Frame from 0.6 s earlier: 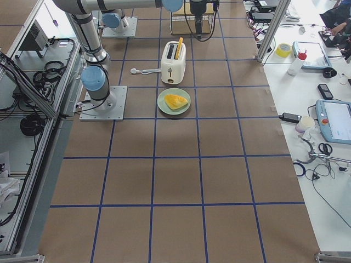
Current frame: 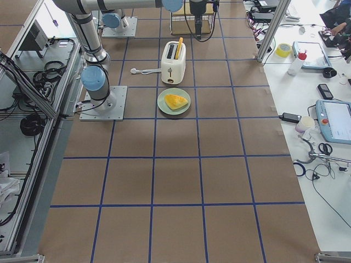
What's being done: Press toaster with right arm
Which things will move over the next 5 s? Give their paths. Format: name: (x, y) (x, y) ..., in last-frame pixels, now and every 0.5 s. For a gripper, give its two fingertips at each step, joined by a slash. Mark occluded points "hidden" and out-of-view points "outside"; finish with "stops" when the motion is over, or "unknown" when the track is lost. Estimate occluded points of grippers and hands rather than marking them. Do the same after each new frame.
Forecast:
robot's right gripper: (200, 29)/(199, 39) (196, 34)/(195, 45) (189, 52)/(188, 59) (180, 62)/(180, 62) (174, 65)/(174, 65) (171, 67)/(171, 67) (171, 67)/(171, 67) stops

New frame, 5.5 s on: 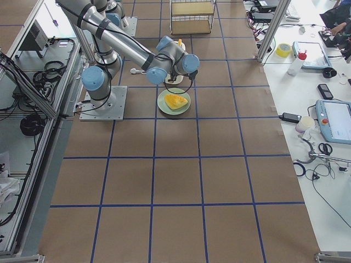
robot's right gripper: (171, 71)/(171, 71) (171, 72)/(171, 72) (172, 73)/(172, 73) (172, 75)/(172, 75) (171, 76)/(171, 76) (172, 77)/(172, 77) (176, 73)/(176, 73) (183, 62)/(183, 62) (187, 46)/(186, 48) (194, 31)/(192, 42) (197, 30)/(195, 41)

